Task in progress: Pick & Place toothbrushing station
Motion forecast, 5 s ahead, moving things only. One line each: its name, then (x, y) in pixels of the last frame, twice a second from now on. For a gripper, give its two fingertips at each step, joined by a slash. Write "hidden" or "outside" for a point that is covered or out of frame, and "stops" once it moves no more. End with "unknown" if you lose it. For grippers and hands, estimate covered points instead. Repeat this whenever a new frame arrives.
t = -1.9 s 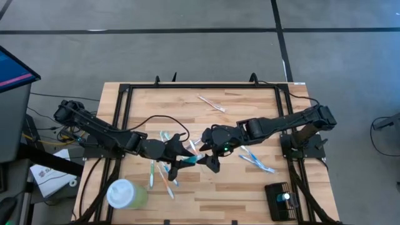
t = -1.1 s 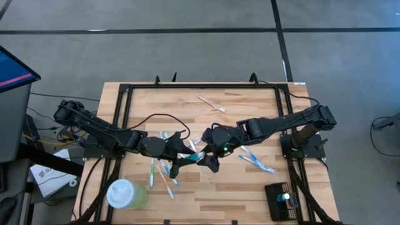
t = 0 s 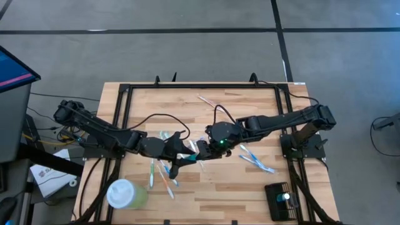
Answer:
small teal mouthwash bottle: (195, 157) (195, 156) (195, 155) (195, 154) (195, 153) (195, 153) (194, 152) (194, 152) (195, 151) (204, 154) (218, 158)
robot's left gripper: (196, 154)/(197, 160) (196, 153)/(196, 160) (196, 152)/(197, 159) (197, 150)/(197, 157) (197, 150)/(197, 157) (197, 149)/(197, 156) (197, 148)/(197, 155) (197, 148)/(197, 155) (197, 147)/(197, 154) (196, 144)/(198, 157) (190, 137)/(193, 151)
robot's right gripper: (196, 157)/(201, 158) (194, 155)/(201, 156) (196, 152)/(202, 153) (196, 152)/(202, 153) (196, 150)/(201, 151) (197, 151)/(200, 152) (195, 150)/(203, 152) (196, 149)/(201, 150) (197, 148)/(200, 149) (200, 149)/(203, 149) (214, 152)/(218, 152)

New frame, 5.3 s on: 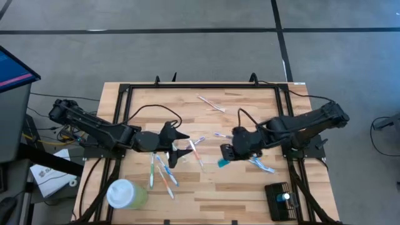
small teal mouthwash bottle: (227, 161) (254, 176) (278, 191) hidden hidden hidden hidden hidden hidden hidden hidden
robot's left gripper: (190, 138)/(193, 150) (191, 139)/(195, 148) (197, 144)/(202, 149) (200, 144)/(204, 148) (207, 170)/(207, 170) stops
robot's right gripper: (228, 159)/(231, 159) (255, 174)/(259, 173) (281, 189)/(284, 187) (292, 203)/(294, 199) (287, 206)/(289, 203) (284, 202)/(286, 198) (284, 207)/(286, 203) stops

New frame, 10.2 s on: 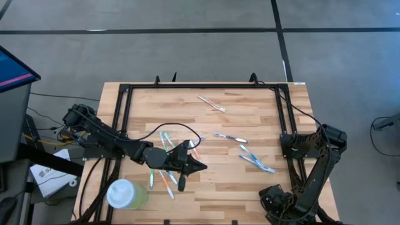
robot's right gripper: (280, 209)/(284, 204) (279, 209)/(284, 204) (277, 208)/(283, 203) (277, 209)/(283, 203) (277, 208)/(283, 201) (277, 205)/(283, 199) (275, 203)/(279, 198) (273, 203)/(274, 203) stops

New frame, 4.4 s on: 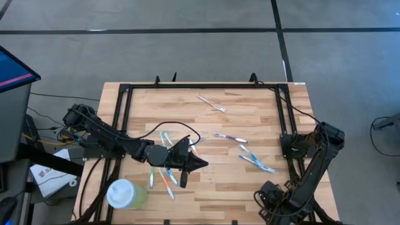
robot's left gripper: (208, 164)/(208, 164) (209, 163)/(209, 163) (209, 163)/(209, 163) (209, 163)/(209, 163) (209, 163)/(209, 163) (210, 158)/(210, 158) (208, 154)/(208, 154) (206, 151)/(206, 151) (201, 152)/(201, 152) stops
robot's right gripper: (273, 201)/(273, 201) (272, 202)/(272, 202) (273, 201)/(273, 201) (273, 201)/(273, 201) (273, 201)/(273, 201) (266, 192)/(266, 192) (252, 178)/(252, 178) (236, 157)/(236, 157) (241, 168)/(241, 168) (248, 189)/(248, 189) (250, 190)/(250, 190)

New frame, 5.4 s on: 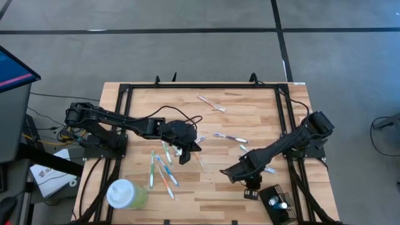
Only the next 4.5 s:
robot's left gripper: (201, 150)/(201, 150) (201, 150)/(201, 150) (201, 150)/(201, 150) (201, 150)/(201, 150) (201, 150)/(201, 150) (201, 150)/(201, 150) (201, 149)/(201, 149) (201, 146)/(201, 146) (201, 142)/(201, 142) (201, 141)/(201, 141)
robot's right gripper: (256, 190)/(256, 190) (258, 192)/(258, 192) (261, 194)/(261, 194) (262, 190)/(262, 190) (264, 186)/(264, 186) (258, 190)/(258, 190) (257, 192)/(257, 192) (259, 193)/(259, 193) (265, 193)/(265, 193) (269, 190)/(269, 190)

